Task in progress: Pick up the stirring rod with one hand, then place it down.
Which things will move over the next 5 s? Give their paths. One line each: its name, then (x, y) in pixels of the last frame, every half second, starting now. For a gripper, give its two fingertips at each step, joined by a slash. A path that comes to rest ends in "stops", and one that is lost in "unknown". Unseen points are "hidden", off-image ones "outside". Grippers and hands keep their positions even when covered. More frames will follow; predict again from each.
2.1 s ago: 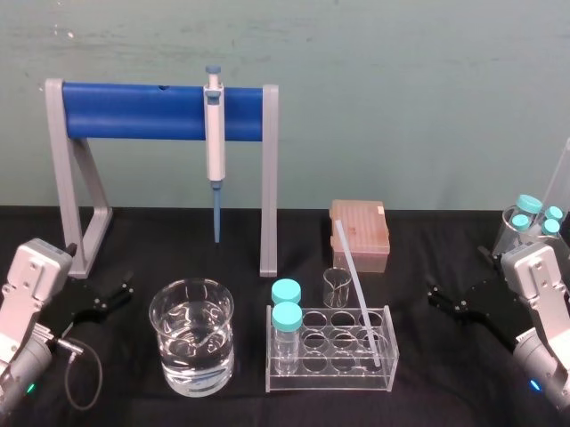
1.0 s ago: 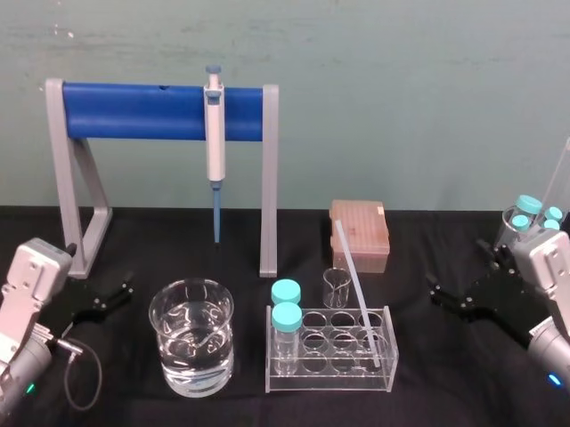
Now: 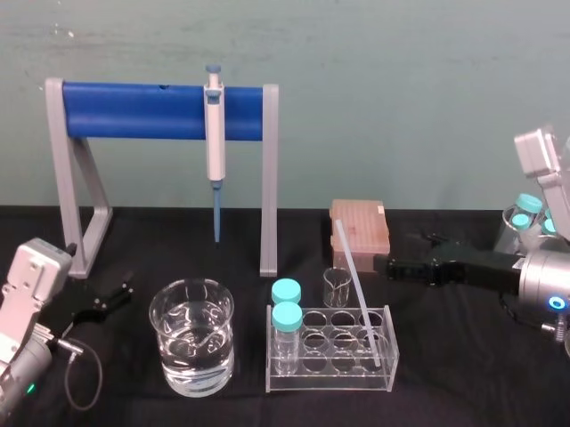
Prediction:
white translucent stirring rod: (358, 293) (358, 293) (358, 293) (358, 293) (358, 293) (359, 292) (364, 288) (375, 268) (384, 235) (385, 218) (386, 214)
robot's right gripper: (373, 259)/(402, 241) (362, 264)/(389, 243) (342, 274)/(367, 252) (326, 275)/(352, 254) (327, 274)/(344, 259) (337, 271)/(343, 266) (346, 267)/(349, 265) (360, 244)/(363, 242) (372, 203)/(374, 201) (372, 188)/(375, 186) (372, 189)/(374, 188)

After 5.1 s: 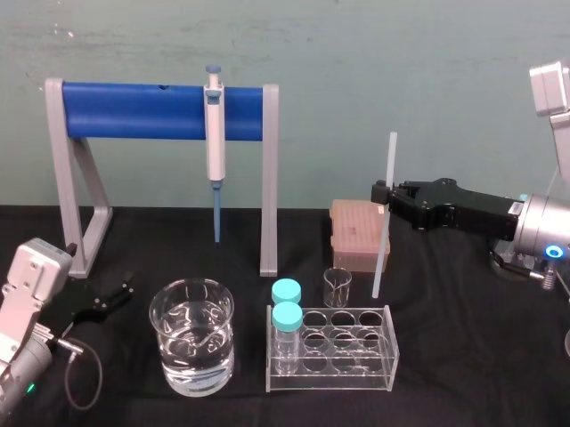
white translucent stirring rod: (386, 214) (386, 215) (386, 215) (386, 215) (386, 215) (386, 215) (386, 215) (389, 214) (389, 220) (380, 236) (374, 251)
robot's right gripper: (372, 189)/(374, 188) (372, 190)/(374, 188) (372, 190)/(374, 188) (372, 190)/(374, 188) (372, 190)/(374, 188) (372, 190)/(374, 188) (372, 190)/(374, 188) (376, 186)/(378, 184) (372, 199)/(375, 196) (363, 216)/(366, 213) (358, 232)/(361, 230)

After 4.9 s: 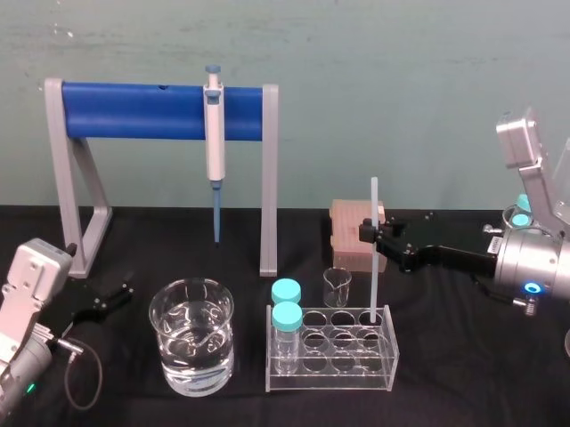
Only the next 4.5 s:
white translucent stirring rod: (374, 250) (373, 257) (369, 267) (365, 276) (361, 285) (357, 292) (354, 296) stops
robot's right gripper: (359, 229)/(361, 226) (359, 238)/(361, 235) (354, 245)/(356, 243) (350, 261)/(353, 258) (347, 267)/(352, 261) (341, 272)/(359, 253) (354, 260)/(384, 235) (411, 242)/(459, 233) (400, 271)/(447, 265) (397, 273)/(444, 267)

